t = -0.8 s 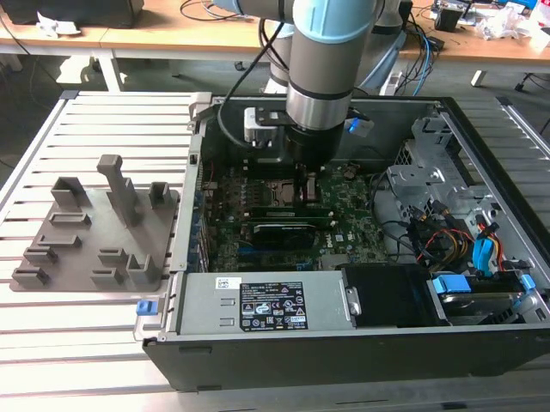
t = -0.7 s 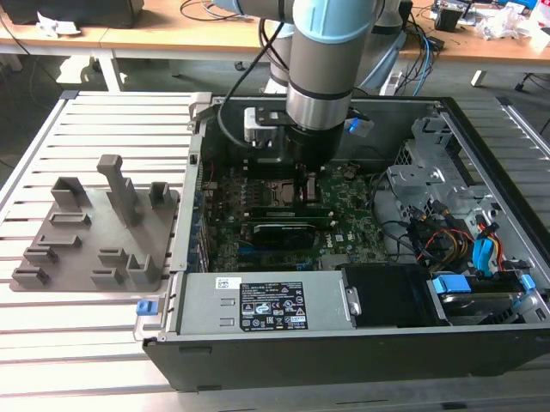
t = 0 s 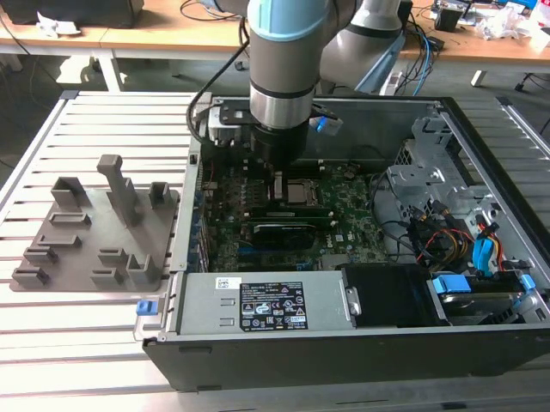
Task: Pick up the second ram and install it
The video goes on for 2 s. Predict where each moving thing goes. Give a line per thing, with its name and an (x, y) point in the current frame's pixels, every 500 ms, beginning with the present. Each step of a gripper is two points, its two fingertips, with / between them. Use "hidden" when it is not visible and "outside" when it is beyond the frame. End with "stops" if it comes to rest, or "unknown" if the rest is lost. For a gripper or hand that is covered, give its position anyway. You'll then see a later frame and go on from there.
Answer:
black robot gripper: (272, 207)/(274, 200) (263, 211)/(264, 204) (262, 212)/(263, 205) (276, 209)/(277, 202) (289, 206)/(290, 199)

